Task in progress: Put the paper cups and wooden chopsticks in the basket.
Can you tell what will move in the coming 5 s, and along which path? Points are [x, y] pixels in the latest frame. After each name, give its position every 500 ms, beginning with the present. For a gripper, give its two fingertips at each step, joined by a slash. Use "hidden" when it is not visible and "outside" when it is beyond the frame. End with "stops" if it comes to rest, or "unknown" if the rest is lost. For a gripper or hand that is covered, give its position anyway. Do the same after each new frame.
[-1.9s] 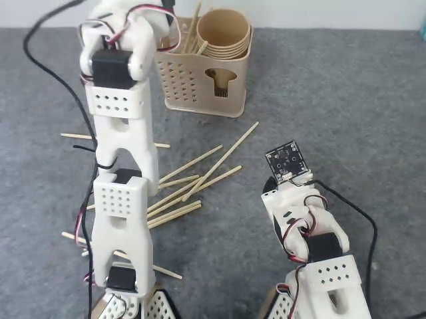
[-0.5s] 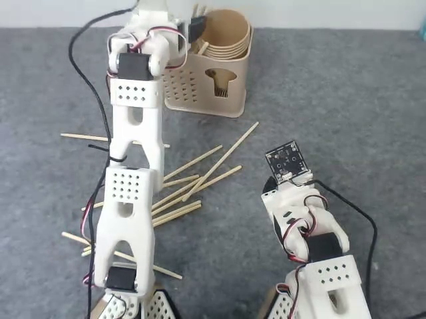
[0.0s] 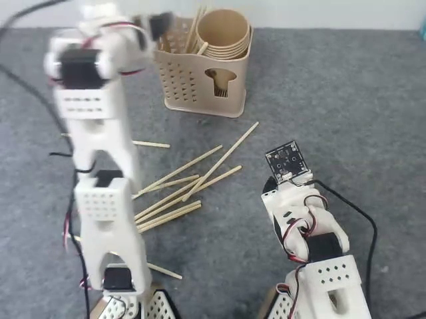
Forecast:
wooden chopstick: [115, 140] [115, 140] [115, 140] [115, 140] [115, 140] [115, 140] [114, 146] [112, 156] hidden hidden [189, 27]
left gripper: [134, 20]/[172, 15] [92, 83]/[124, 76] [92, 144]/[116, 134] [97, 153]/[120, 140] [97, 148]/[118, 135] [96, 147]/[116, 135] [98, 148]/[112, 140] [113, 118]/[120, 116] [142, 36]/[147, 34] [163, 3]/[169, 1] [180, 3]/[187, 1]

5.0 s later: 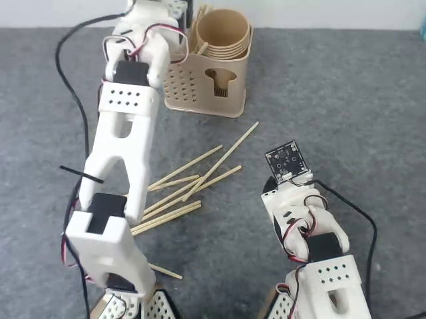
wooden chopstick: [189, 27] [194, 39] stops
wooden chopstick: [122, 255] [122, 255] [122, 255] [122, 255] [122, 255] [122, 255] [122, 255] [122, 255] [118, 263] [135, 215] [151, 167]
left gripper: [180, 3]/[187, 1] [114, 24]/[158, 13] [48, 130]/[95, 118] [0, 176]/[21, 150] outside outside outside outside outside outside outside
right gripper: [270, 178]/[275, 177] [270, 178]/[275, 177] [230, 197]/[234, 194] [172, 237]/[176, 230] [149, 268]/[154, 256] [149, 274]/[154, 259] [152, 276]/[156, 262] [146, 274]/[151, 261] [144, 271]/[146, 266] [164, 239]/[167, 235] [184, 207]/[189, 203]

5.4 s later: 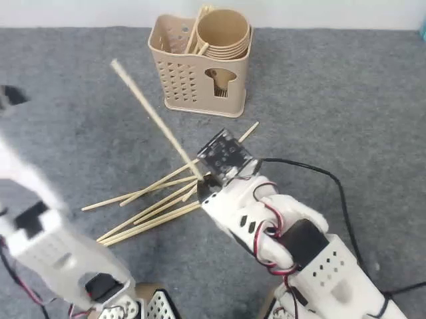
wooden chopstick: [164, 129] [240, 90] [256, 81] stops
wooden chopstick: [171, 175] [171, 175] [171, 175] [171, 175] [170, 173] [171, 167] [166, 153] [136, 88] hidden hidden hidden
wooden chopstick: [140, 193] [140, 193] [140, 193] [140, 193] [138, 189] [130, 184] [115, 173] hidden [129, 223] [113, 223] [93, 223]
wooden chopstick: [220, 161] [220, 161] [220, 161] [220, 161] [219, 159] [218, 156] [218, 153] [218, 156] stops
left gripper: [0, 110]/[28, 98] [87, 133]/[126, 146] [136, 166]/[156, 192] [149, 173]/[166, 195] [153, 173]/[161, 185] [153, 171]/[157, 178] [141, 163]/[144, 170] [125, 98]/[131, 99] [108, 23]/[117, 23] [128, 0]/[136, 0] [166, 0]/[173, 0]
right gripper: [200, 181]/[206, 177] [246, 151]/[253, 150] [256, 145]/[263, 144] stops

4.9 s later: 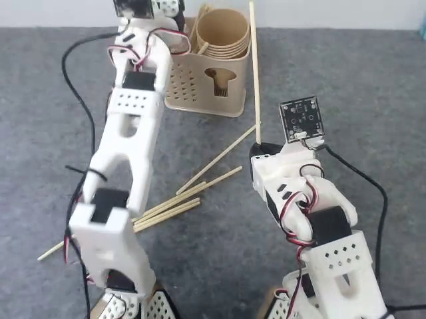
wooden chopstick: [194, 39] [194, 39] [194, 39] [194, 39] [194, 39] [194, 39] [194, 39] [177, 37] [173, 37] stops
wooden chopstick: [256, 81] [256, 81] [256, 81] [252, 55] [236, 31] [202, 21] [176, 4] [169, 24] [169, 32] stops
wooden chopstick: hidden hidden [194, 30] [194, 32] [193, 33] [193, 33] [193, 33] [179, 32] [176, 32] stops
left gripper: [166, 0]/[173, 0] [156, 0]/[163, 0] [143, 0]/[180, 0] [89, 18]/[130, 13] [47, 43]/[90, 33] [54, 106]/[94, 91] [68, 153]/[104, 134] [74, 161]/[109, 140] [75, 161]/[109, 140] [80, 171]/[111, 159] [87, 183]/[114, 184]
right gripper: [255, 144]/[262, 143] [255, 144]/[262, 143] [255, 144]/[262, 143] [246, 114]/[252, 113] [229, 87]/[235, 86] [203, 68]/[209, 66] [178, 32]/[184, 30] [164, 10]/[172, 7] [165, 14]/[178, 11] [190, 24]/[205, 22] [220, 35]/[236, 33]

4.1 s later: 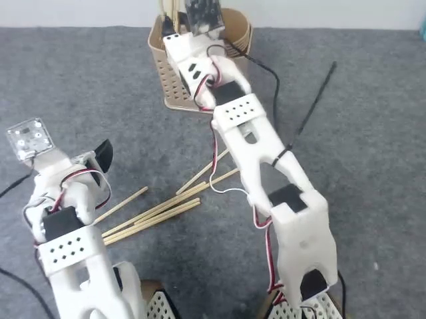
wooden chopstick: [93, 223] [93, 223] [93, 223] [93, 223] [94, 228] [96, 234] hidden [111, 126] [132, 86] [159, 37] [178, 15]
left gripper: [75, 161]/[109, 140] [81, 173]/[112, 164] [88, 186]/[114, 189] [95, 198]/[117, 213] [99, 208]/[114, 219] [104, 219]/[110, 225] [106, 188]/[111, 192] [110, 116]/[116, 117] [128, 66]/[135, 66] [150, 25]/[157, 25] [167, 0]/[174, 0]
right gripper: [166, 16]/[180, 13] [196, 27]/[211, 24] [227, 37]/[242, 36] [257, 48]/[273, 47] [257, 48]/[272, 47] [256, 47]/[272, 47] [257, 52]/[273, 52] [264, 94]/[281, 94] [257, 123]/[273, 122] [247, 147]/[260, 146] [240, 161]/[252, 159]

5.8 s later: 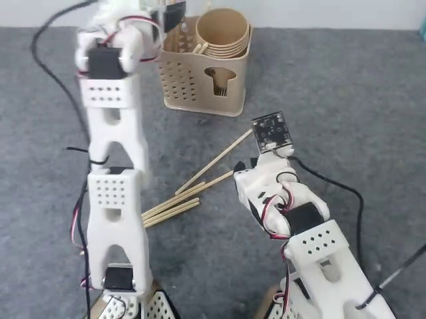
wooden chopstick: [218, 158] [218, 158] [218, 158] [216, 154] [207, 132] [197, 110] [209, 84] [233, 60] [245, 58] [249, 62] [252, 65]
wooden chopstick: [188, 195] [188, 195] [188, 195] [188, 195] [189, 197] [190, 198] [190, 199] [190, 199] [190, 199] [191, 202] [191, 205]
left gripper: [149, 9]/[185, 3] [92, 26]/[134, 16] [54, 85]/[99, 77] [47, 125]/[92, 110] [65, 144]/[107, 136] [83, 164]/[122, 162] [116, 187]/[150, 198] [153, 206]/[178, 229] [160, 202]/[180, 221] [162, 204]/[177, 219] [165, 207]/[174, 218]
right gripper: [240, 161]/[252, 159] [222, 183]/[232, 175] [207, 179]/[217, 171] [197, 170]/[208, 172] [196, 144]/[204, 144] [194, 118]/[200, 116] [209, 91]/[215, 88] [232, 66]/[238, 64] [240, 59]/[247, 56] [244, 62]/[251, 60] [248, 66]/[255, 63]

